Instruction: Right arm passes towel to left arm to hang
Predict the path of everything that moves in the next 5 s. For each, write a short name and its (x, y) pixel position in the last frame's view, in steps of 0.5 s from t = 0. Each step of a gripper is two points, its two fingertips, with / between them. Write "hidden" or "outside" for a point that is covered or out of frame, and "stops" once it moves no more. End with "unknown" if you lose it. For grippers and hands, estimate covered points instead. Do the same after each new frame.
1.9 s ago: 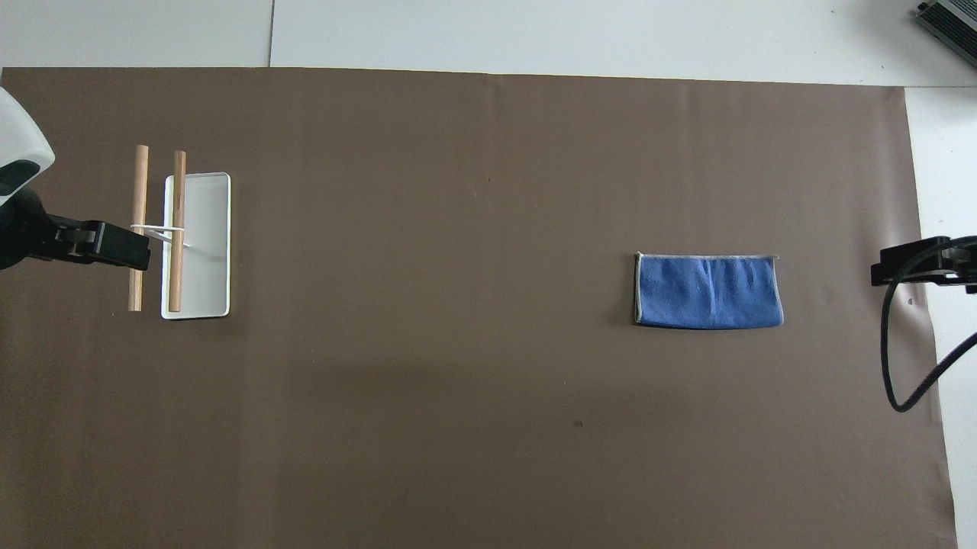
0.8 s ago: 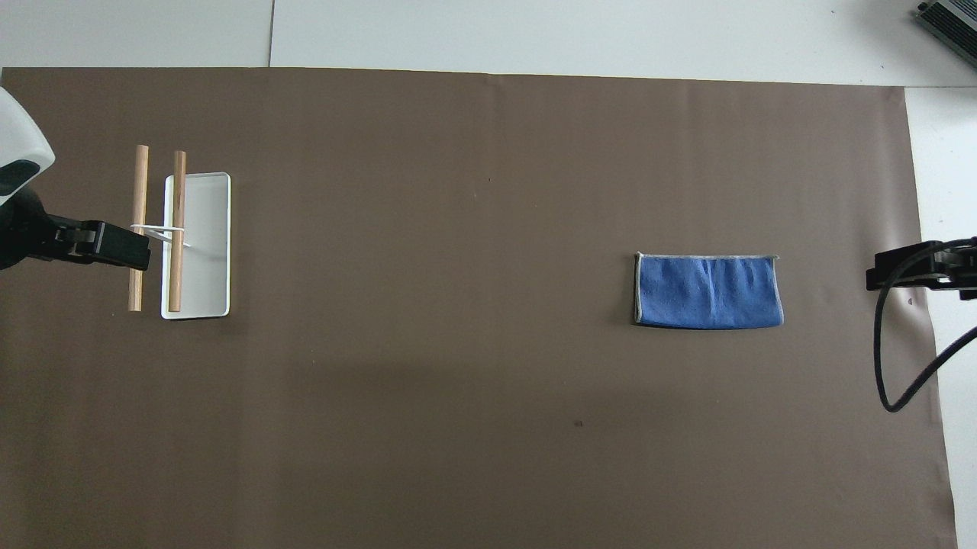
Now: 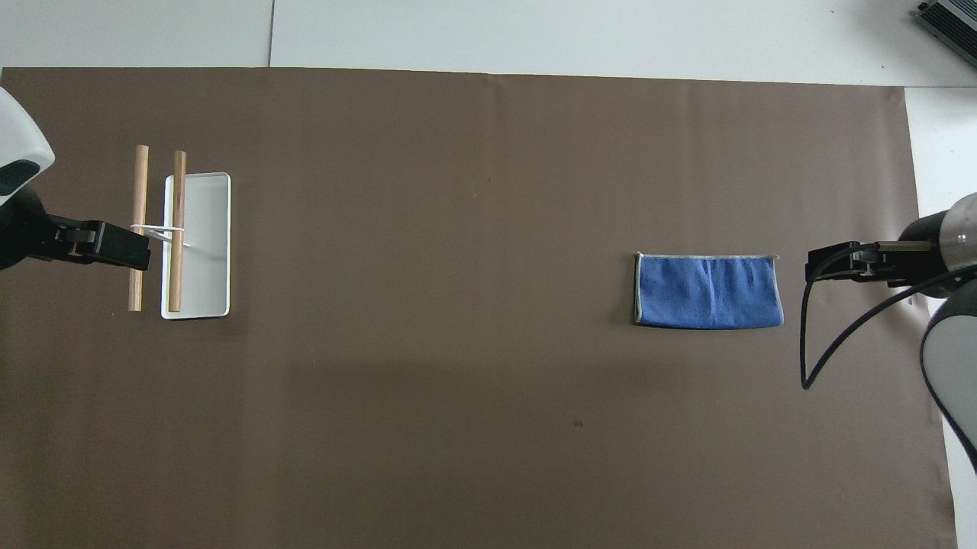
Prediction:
blue towel: (708, 291) (708, 291) (708, 291) (708, 291) (708, 291) (708, 291) (706, 283) (687, 277) (656, 263) (603, 244) (564, 232)
robot's right gripper: (884, 275)/(807, 271) (804, 277)/(743, 276) (764, 277)/(711, 278) (742, 277)/(691, 278) (739, 277)/(689, 278) (737, 279)/(688, 281) (718, 277)/(700, 277) (700, 274)/(695, 275) (673, 253)/(669, 253) (627, 232)/(623, 230) (581, 219)/(579, 216)

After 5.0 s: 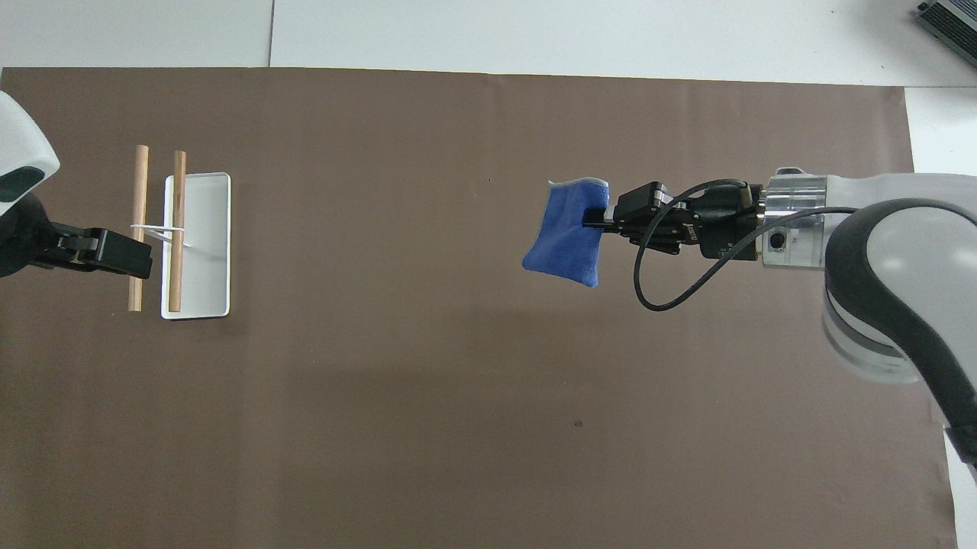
blue towel: (568, 232) (482, 228) (457, 229) (455, 229) (456, 227) (462, 219) (445, 226) (360, 179) (240, 151) (170, 164) (146, 183)
robot's left gripper: (142, 267)/(52, 258) (236, 257)/(160, 276) (359, 242)/(311, 299) (407, 200)/(400, 275) (429, 189)/(440, 255) (427, 206)/(428, 208) (403, 187)/(403, 189) (330, 140)/(331, 142) (201, 117)/(202, 119) (114, 131)/(116, 133) (66, 156)/(68, 157)
robot's right gripper: (584, 220)/(582, 217) (501, 215)/(500, 211) (479, 218)/(477, 214) (479, 218)/(478, 213) (479, 218)/(478, 213) (479, 217)/(478, 213) (496, 221)/(489, 196) (586, 227)/(541, 205) (707, 217)/(645, 210) (823, 223)/(749, 212) (960, 266)/(872, 250)

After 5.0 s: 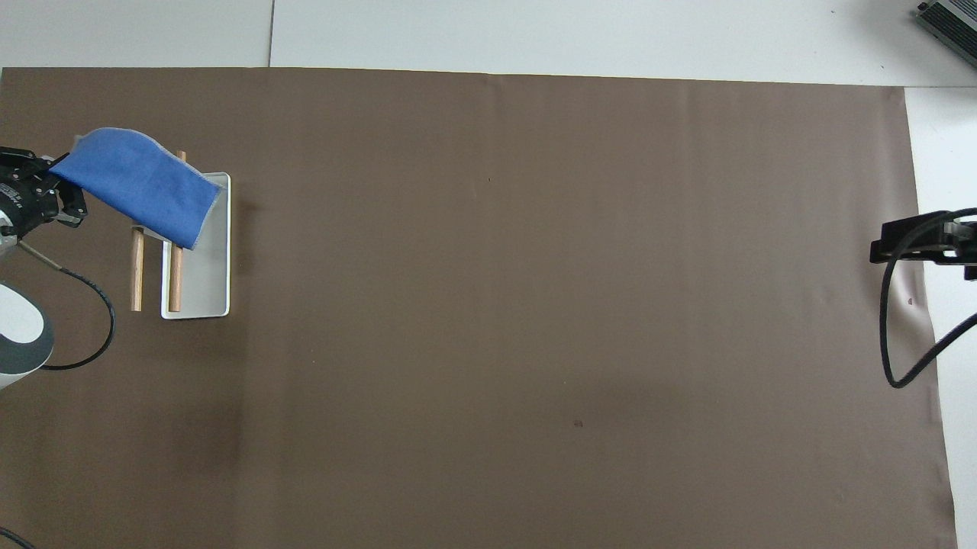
blue towel: (144, 185) (148, 192) (153, 192) (159, 191) (174, 191) stops
robot's left gripper: (63, 159)/(65, 160) (38, 169)/(66, 186) (3, 163)/(69, 203) outside/(64, 208) outside/(60, 218) (142, 159)/(171, 227) (192, 163)/(180, 234) (160, 153)/(93, 194) (125, 177)/(31, 176) (109, 243)/(15, 231) (106, 255)/(14, 245)

